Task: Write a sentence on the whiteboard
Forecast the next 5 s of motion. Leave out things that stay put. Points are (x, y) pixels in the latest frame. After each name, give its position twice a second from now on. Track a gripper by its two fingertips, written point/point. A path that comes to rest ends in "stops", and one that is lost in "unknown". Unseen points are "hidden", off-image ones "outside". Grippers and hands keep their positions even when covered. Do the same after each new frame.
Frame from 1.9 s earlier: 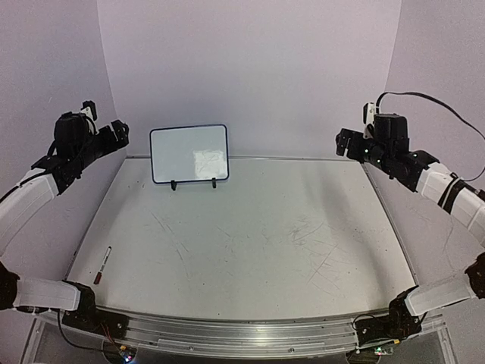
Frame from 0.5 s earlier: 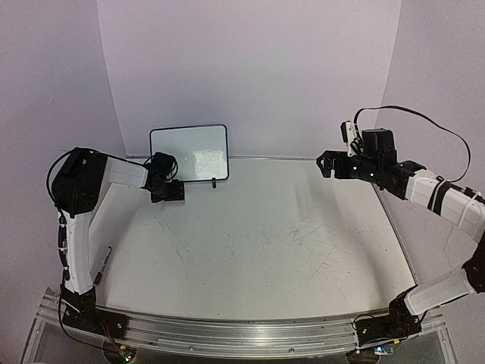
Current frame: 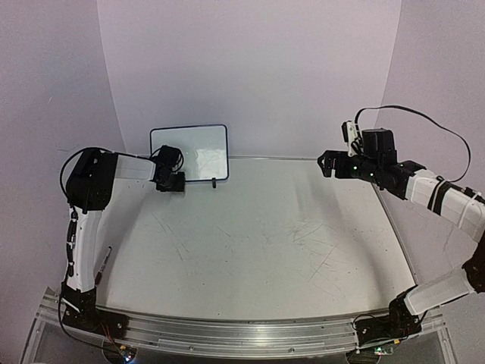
blue-framed whiteboard: (189, 154) (190, 154) (198, 159) (227, 178) (236, 189) stops
left gripper: (180, 184)/(168, 184) (177, 184)/(173, 184) (183, 192)/(180, 192) (210, 212)/(206, 212) (220, 225)/(213, 225) (218, 226)/(198, 226) (157, 225)/(124, 233) (111, 232)/(84, 249) (115, 245)/(93, 261) (116, 251)/(101, 262) (112, 254)/(104, 259)
right gripper: (317, 161)/(321, 158) (317, 161)/(321, 158) (316, 162)/(321, 159) (318, 165)/(321, 162) (317, 170)/(321, 167) (317, 171)/(321, 168) (315, 171)/(319, 168) (311, 174)/(315, 171) stops

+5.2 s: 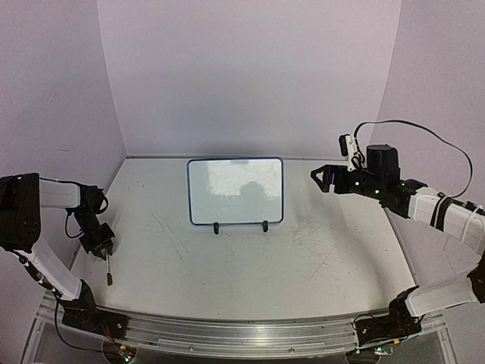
white marker: (108, 264) (131, 240) (173, 208) (234, 197) (246, 201) (247, 194) (254, 163) (251, 166) (248, 177) (250, 184) (251, 189)
red marker cap: (110, 279) (134, 256) (174, 230) (229, 220) (239, 225) (237, 219) (236, 188) (232, 189) (226, 196) (228, 199) (228, 203)
left gripper: (111, 255)/(105, 259) (132, 230)/(128, 230) (174, 197)/(171, 195) (239, 187)/(238, 184) (250, 192)/(249, 189) (245, 190)/(246, 186) (235, 191)/(234, 188) (237, 193)/(236, 190) (232, 199)/(231, 196) (234, 204)/(233, 200) (234, 207)/(235, 203)
right gripper: (311, 175)/(314, 172) (311, 175)/(314, 172) (299, 180)/(302, 177) (251, 207)/(252, 202) (239, 205)/(242, 202) (239, 199)/(241, 196) (244, 169)/(245, 166) (241, 175)/(242, 172) (260, 175)/(261, 171) (255, 185)/(256, 180) (252, 191)/(252, 187)

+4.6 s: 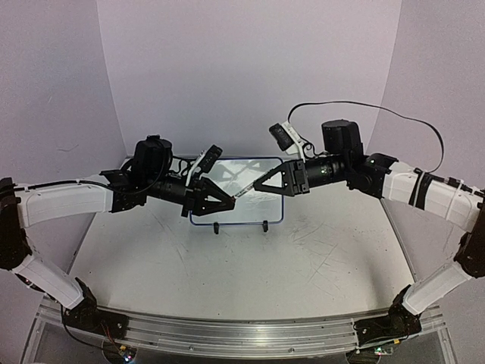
white marker: (251, 186) (252, 190) (252, 194) (253, 197) (256, 200) (278, 192) (323, 165) (332, 151) stops
red marker cap: (228, 200) (229, 203) (229, 206) (230, 209) (229, 211) (223, 214) hidden hidden hidden hidden hidden
left gripper: (234, 205)/(234, 201) (234, 208)/(235, 204) (235, 210)/(235, 207) (235, 213)/(236, 209) (235, 215)/(235, 212) (228, 218)/(229, 214) (190, 211)/(189, 208) (167, 230)/(164, 229) (159, 244)/(154, 244) (159, 248)/(153, 248) (160, 241)/(149, 241)
right gripper: (254, 187)/(255, 183) (251, 192)/(252, 188) (248, 197)/(249, 193) (246, 201)/(246, 198) (251, 202)/(252, 199) (277, 193)/(277, 190) (321, 166)/(323, 163) (330, 152)/(332, 149) stops

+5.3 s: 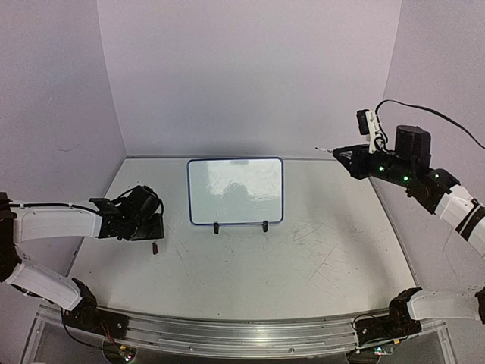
blue-framed whiteboard: (236, 191) (236, 191) (236, 191) (236, 191) (237, 191) (238, 191) (241, 192) (244, 194) (247, 196) stops
white marker: (334, 152) (348, 152) (352, 152) (350, 153) (350, 153) (350, 152) (346, 154) (338, 159) (327, 164) (312, 169) (266, 172)
left gripper: (161, 234)/(146, 234) (193, 233)/(180, 230) (220, 236)/(203, 233) (222, 232)/(210, 231) (222, 229)/(214, 229) (222, 227)/(216, 227) (225, 229)/(220, 229) (232, 234)/(227, 234) (240, 229)/(228, 227) (243, 222)/(226, 219) (213, 207)/(205, 203)
right gripper: (332, 153)/(333, 151) (346, 153)/(348, 151) (350, 153)/(352, 151) (348, 154)/(350, 151) (347, 154)/(350, 151) (348, 153)/(350, 150) (344, 155)/(346, 152) (336, 159)/(338, 157) (325, 165)/(327, 163) (310, 170)/(312, 168) (264, 173)/(266, 170)

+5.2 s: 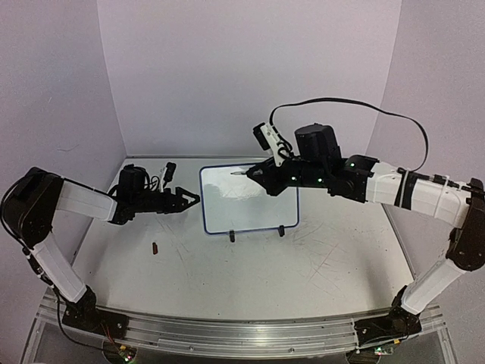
white marker: (248, 173) (239, 171) (232, 173) (227, 178) (224, 177) (220, 179) (217, 181) stops
left gripper: (200, 200)/(197, 196) (206, 198)/(205, 194) stops
right gripper: (246, 174)/(247, 171) (236, 172)/(238, 169) (229, 174)/(231, 171) (223, 179)/(225, 177) (220, 178)/(221, 175) (216, 180)/(218, 177) (212, 182)/(215, 180) (214, 180)/(216, 178) (213, 179)/(215, 177) (211, 178)/(214, 176) (209, 181)/(212, 179)

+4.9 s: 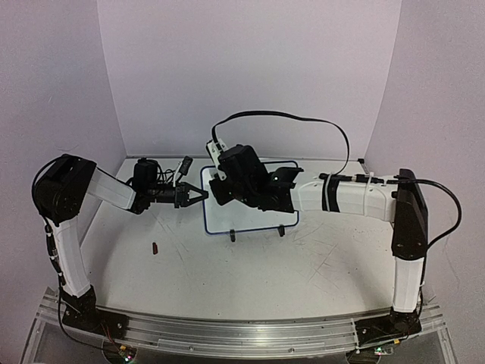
white marker: (216, 180) (215, 178) (215, 177) (215, 176) (214, 177) (212, 178) (211, 178) (211, 179) (211, 182) (212, 187) (213, 192)
right gripper: (209, 182)/(212, 180) (209, 180)/(212, 178) (208, 179)/(211, 176) (208, 178)/(211, 175) (207, 179)/(210, 176) (205, 180)/(209, 177) (204, 180)/(207, 177) (204, 180)/(207, 178) (204, 182)/(207, 180) (205, 188)/(208, 186) (206, 193)/(209, 190)

